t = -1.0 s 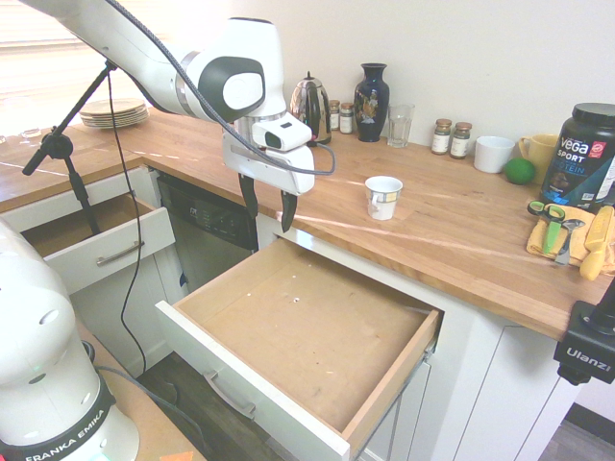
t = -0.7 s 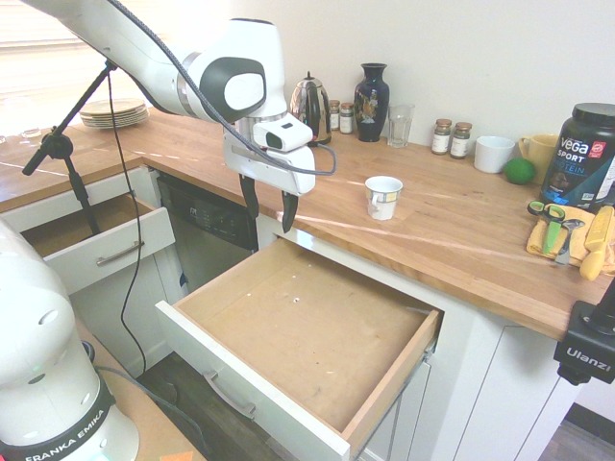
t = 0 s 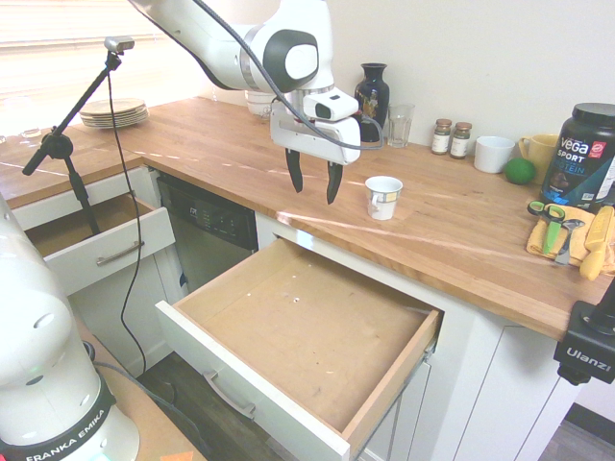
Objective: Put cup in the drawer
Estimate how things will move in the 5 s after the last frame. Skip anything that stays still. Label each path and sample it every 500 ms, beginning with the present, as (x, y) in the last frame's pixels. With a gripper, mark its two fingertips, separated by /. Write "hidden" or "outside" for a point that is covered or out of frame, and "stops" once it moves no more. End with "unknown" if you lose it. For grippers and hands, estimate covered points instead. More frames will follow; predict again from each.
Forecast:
white patterned cup: (383, 198) (383, 198) (383, 198) (383, 198) (383, 198) (383, 198) (381, 199) (376, 199) (372, 197) (369, 196) (359, 192)
gripper: (333, 199)/(305, 188) (358, 187)/(330, 176) (381, 178)/(354, 169) (382, 184)/(356, 174) (376, 199)/(351, 188) (374, 207)/(349, 196) (373, 209)/(350, 199) (368, 207)/(354, 201) (362, 203)/(361, 202) (359, 198)/(359, 197) (351, 191)/(351, 191)

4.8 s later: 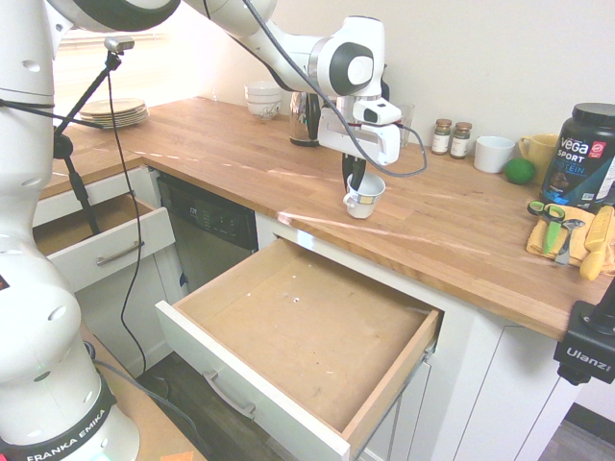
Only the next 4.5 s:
white patterned cup: (364, 195) (351, 187) (329, 197) (311, 228) (300, 269) (301, 309) (307, 331) stops
gripper: (353, 192)/(353, 192) (343, 182)/(343, 182) (319, 192)/(319, 192) (301, 225)/(301, 225) (289, 263)/(289, 263) (290, 307)/(290, 307) (295, 326)/(295, 326) (297, 331)/(297, 331) (300, 330)/(300, 330) (304, 330)/(299, 327)

